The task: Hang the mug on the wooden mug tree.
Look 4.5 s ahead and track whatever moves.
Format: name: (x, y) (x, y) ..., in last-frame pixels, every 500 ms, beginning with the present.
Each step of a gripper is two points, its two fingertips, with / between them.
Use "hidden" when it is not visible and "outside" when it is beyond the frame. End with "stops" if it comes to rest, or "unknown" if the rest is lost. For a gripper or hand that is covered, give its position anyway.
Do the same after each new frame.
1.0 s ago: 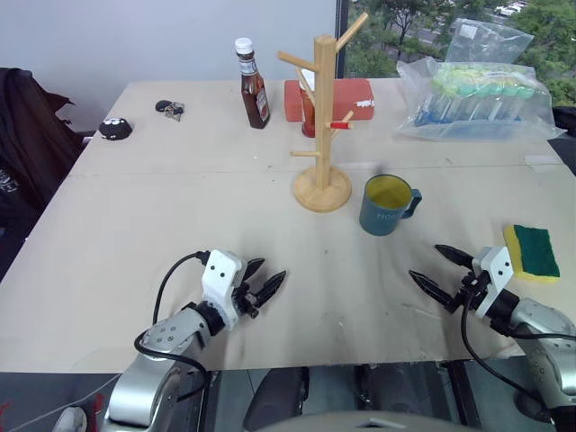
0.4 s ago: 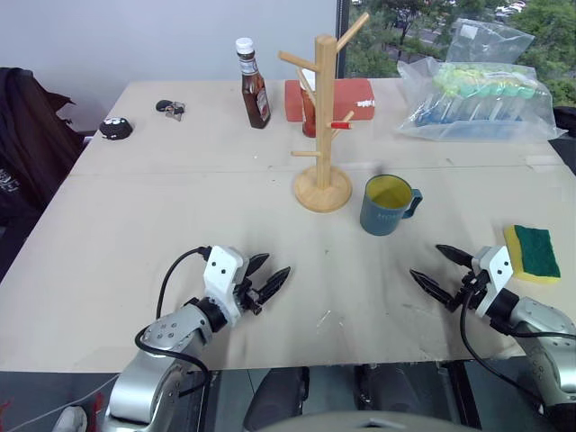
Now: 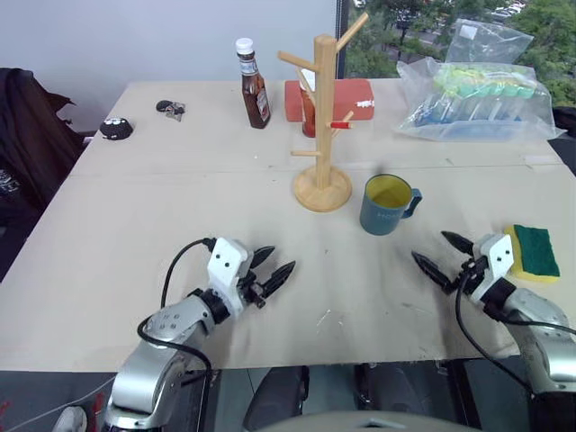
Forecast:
blue mug with yellow interior: (388, 205) (388, 205) (383, 204) (388, 202) (398, 200) (376, 168) (370, 153) (357, 152) (339, 155) (336, 156)
left gripper: (275, 247)/(295, 261) (312, 234)/(329, 257) (314, 233)/(331, 257) (309, 222)/(328, 243) (302, 207)/(325, 226) (284, 175)/(310, 189) (290, 166)/(316, 183) (291, 175)/(317, 192) (285, 194)/(313, 210) (268, 245)/(303, 265)
right gripper: (441, 231)/(411, 251) (441, 196)/(408, 210) (423, 191)/(398, 211) (419, 188)/(403, 203) (419, 180)/(415, 189) (389, 133)/(387, 140) (383, 117)/(382, 125) (376, 108)/(372, 125) (390, 110)/(374, 155) (417, 228)/(391, 245)

